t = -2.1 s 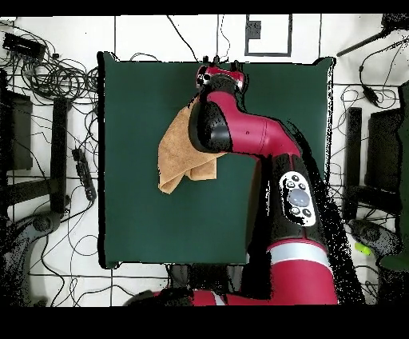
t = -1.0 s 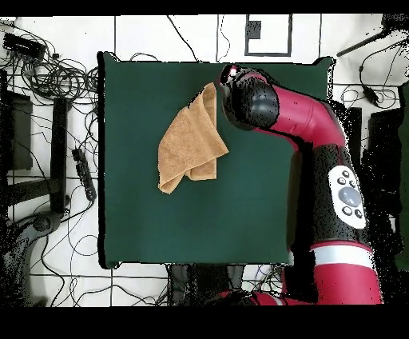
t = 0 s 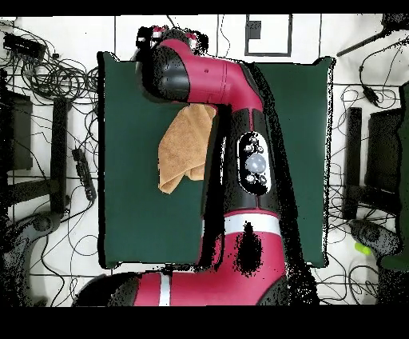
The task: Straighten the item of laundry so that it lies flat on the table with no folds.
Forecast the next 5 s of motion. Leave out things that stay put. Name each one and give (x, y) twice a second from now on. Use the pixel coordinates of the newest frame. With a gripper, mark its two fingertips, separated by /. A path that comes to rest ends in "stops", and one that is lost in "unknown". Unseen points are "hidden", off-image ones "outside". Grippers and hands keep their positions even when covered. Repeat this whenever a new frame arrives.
gripper: (166, 25)/(182, 28) (193, 32)/(207, 36) (208, 42)/(222, 47) (199, 52)/(213, 56) (197, 59)/(211, 63) (196, 69)/(209, 73) (192, 81)/(205, 84) (189, 99)/(201, 102) (189, 102)/(202, 104) stops

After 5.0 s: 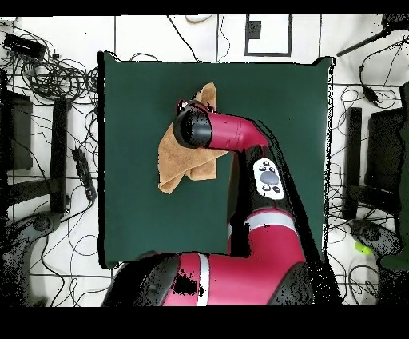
gripper: (190, 103)/(202, 106) (189, 108)/(201, 111) (189, 108)/(201, 111) (189, 108)/(201, 111) (189, 108)/(201, 111) (190, 107)/(202, 110) (190, 107)/(202, 110) (190, 107)/(202, 110) (190, 107)/(202, 110) (194, 108)/(194, 108) (194, 108)/(194, 108)

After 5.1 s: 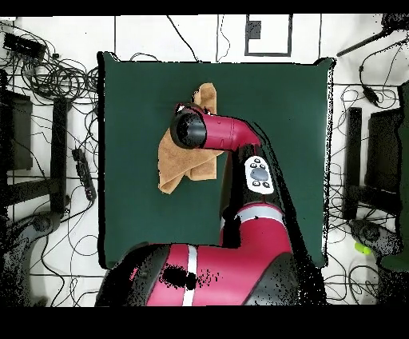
tan towel: (191, 141) (191, 141) (190, 138) (192, 122) (197, 104) (198, 97) (196, 98) stops
gripper: (194, 108)/(194, 108) (193, 111)/(193, 111) (186, 111)/(186, 111) (193, 85)/(193, 85) (202, 58)/(202, 58) (201, 59)/(201, 59) (189, 63)/(189, 63) (187, 56)/(187, 56) (186, 56)/(186, 56) (178, 54)/(190, 60) (176, 50)/(189, 56)

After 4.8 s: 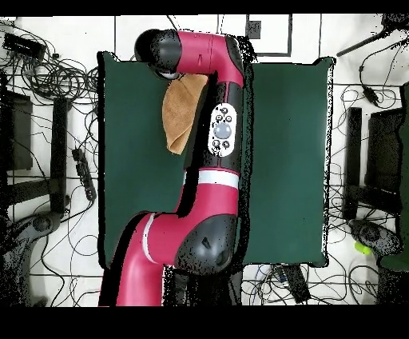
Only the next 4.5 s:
gripper: (177, 53)/(189, 59) (175, 45)/(188, 51) (174, 32)/(187, 39) (180, 25)/(193, 33) (205, 28)/(218, 36) (216, 35)/(228, 45) (226, 40)/(238, 49) (236, 38)/(248, 47) (239, 35)/(249, 45) (220, 46)/(229, 55)

